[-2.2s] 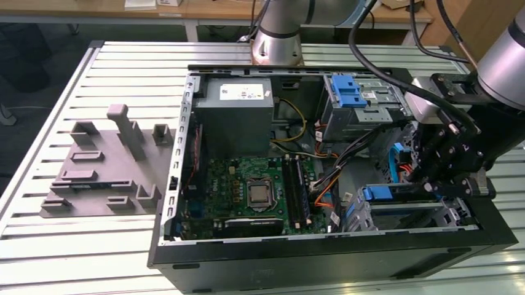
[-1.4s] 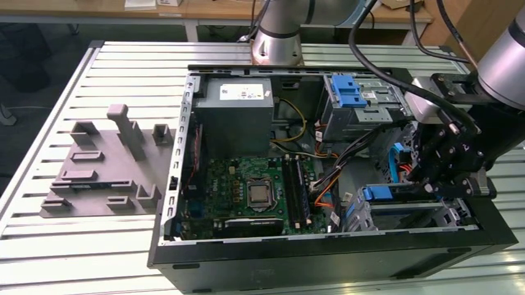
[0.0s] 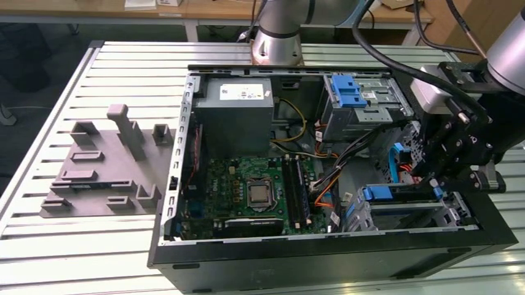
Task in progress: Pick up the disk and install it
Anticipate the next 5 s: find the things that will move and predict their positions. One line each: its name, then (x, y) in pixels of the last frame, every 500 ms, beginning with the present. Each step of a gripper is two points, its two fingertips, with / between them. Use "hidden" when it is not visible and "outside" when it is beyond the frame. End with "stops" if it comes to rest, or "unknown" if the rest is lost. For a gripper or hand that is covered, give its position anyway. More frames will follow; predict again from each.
black robot gripper: (413, 175)/(420, 186) (414, 176)/(419, 184) (414, 177)/(418, 183) (414, 177)/(418, 183) (414, 177)/(418, 183) (414, 177)/(418, 183) (416, 175)/(420, 180) (417, 172)/(421, 178) (411, 172)/(415, 178) stops

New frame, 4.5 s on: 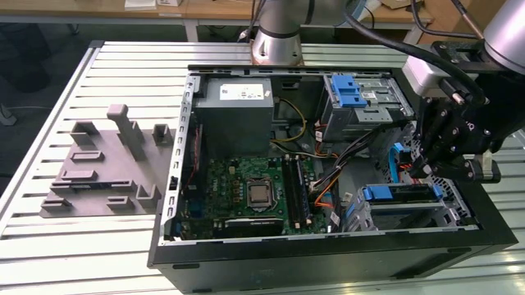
black robot gripper: (409, 171)/(413, 177) (409, 170)/(413, 175) (409, 168)/(413, 174) (409, 167)/(413, 173) (408, 166)/(412, 172) (408, 166)/(412, 171) (407, 166)/(411, 171) (404, 164)/(409, 170) (402, 162)/(406, 168) (401, 157)/(405, 163) (399, 152)/(404, 157)

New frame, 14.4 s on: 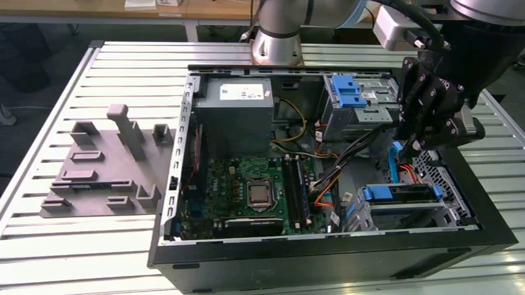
black robot gripper: (397, 153)/(402, 159) (396, 154)/(401, 160) (395, 155)/(400, 161) (394, 156)/(399, 162) (393, 157)/(398, 163) (394, 160)/(399, 165) (395, 162)/(399, 168) (395, 163)/(399, 169) (394, 164)/(399, 169) stops

